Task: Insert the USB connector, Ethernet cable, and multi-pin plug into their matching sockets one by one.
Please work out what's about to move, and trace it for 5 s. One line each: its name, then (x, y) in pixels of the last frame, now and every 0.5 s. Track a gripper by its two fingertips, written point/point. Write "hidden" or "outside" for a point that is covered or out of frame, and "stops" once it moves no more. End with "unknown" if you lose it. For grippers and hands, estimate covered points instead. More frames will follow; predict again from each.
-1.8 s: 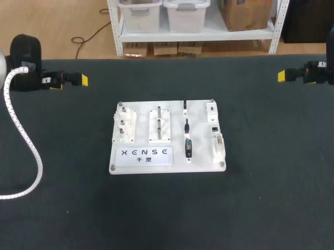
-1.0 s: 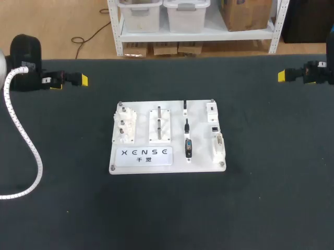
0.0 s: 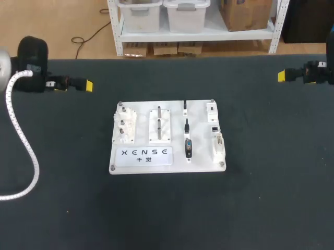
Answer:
robot's left gripper: (66, 87)/(90, 88) (90, 85)/(105, 98) (118, 89)/(121, 111) (124, 94)/(123, 116) (122, 98)/(126, 119) stops
robot's right gripper: (280, 78)/(304, 80) (280, 78)/(304, 80) (280, 78)/(304, 80) (280, 78)/(304, 80) (280, 78)/(304, 80) (280, 78)/(304, 80) (280, 78)/(304, 80) (280, 78)/(304, 80) (262, 79)/(286, 79) (212, 78)/(239, 78) (180, 93)/(211, 91)

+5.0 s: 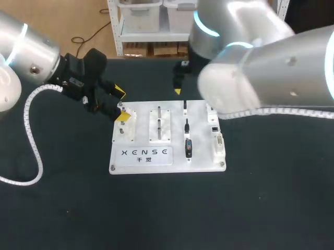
small black USB connector: (185, 105) (185, 105) (185, 105) (185, 105) (185, 105) (185, 105) (191, 104) (205, 101) (216, 99) (214, 104) (212, 104)
robot's right gripper: (180, 93)/(211, 91) (172, 97)/(202, 95) (172, 98)/(202, 95) (174, 100)/(204, 98) (178, 103)/(199, 102) (183, 106)/(194, 105) (184, 104)/(187, 104) (193, 94)/(196, 94) (215, 100)/(218, 100) (214, 105)/(217, 104) (211, 104)/(214, 104)

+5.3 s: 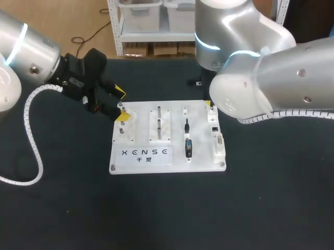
black Ethernet plug: (187, 126) (187, 126) (188, 126) (188, 126) (187, 126) (187, 126) (187, 126) (197, 124) (207, 122) (217, 120) (218, 122)
robot's right gripper: (212, 104)/(214, 104) (212, 105)/(215, 105) (214, 107)/(217, 107) (213, 107)/(216, 107) (198, 96)/(220, 97) (179, 119)/(210, 118) (184, 128)/(198, 127) (186, 125)/(191, 125) (204, 115)/(209, 115) (215, 121)/(220, 121) (215, 124)/(220, 123)

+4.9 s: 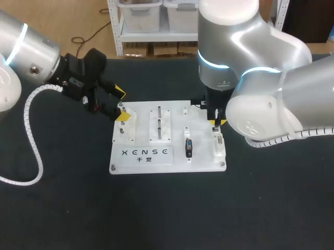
black multi-pin plug: (189, 148) (189, 148) (189, 148) (189, 148) (189, 148) (189, 148) (189, 148) (194, 140) (199, 129) (215, 131) (219, 133)
robot's right gripper: (216, 123)/(221, 123) (216, 126)/(220, 125) (215, 127)/(219, 127) (197, 113)/(219, 112) (179, 134)/(212, 131) (177, 148)/(200, 146) (183, 149)/(198, 148) (186, 146)/(192, 146) (197, 130)/(203, 130) (216, 131)/(222, 131) (218, 134)/(224, 134)

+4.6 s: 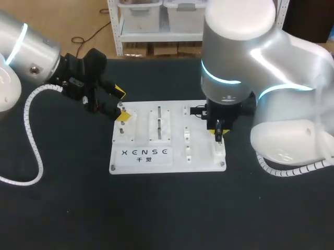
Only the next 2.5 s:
robot's right gripper: (216, 132)/(222, 132) (218, 134)/(224, 134) (218, 136)/(224, 136) stops

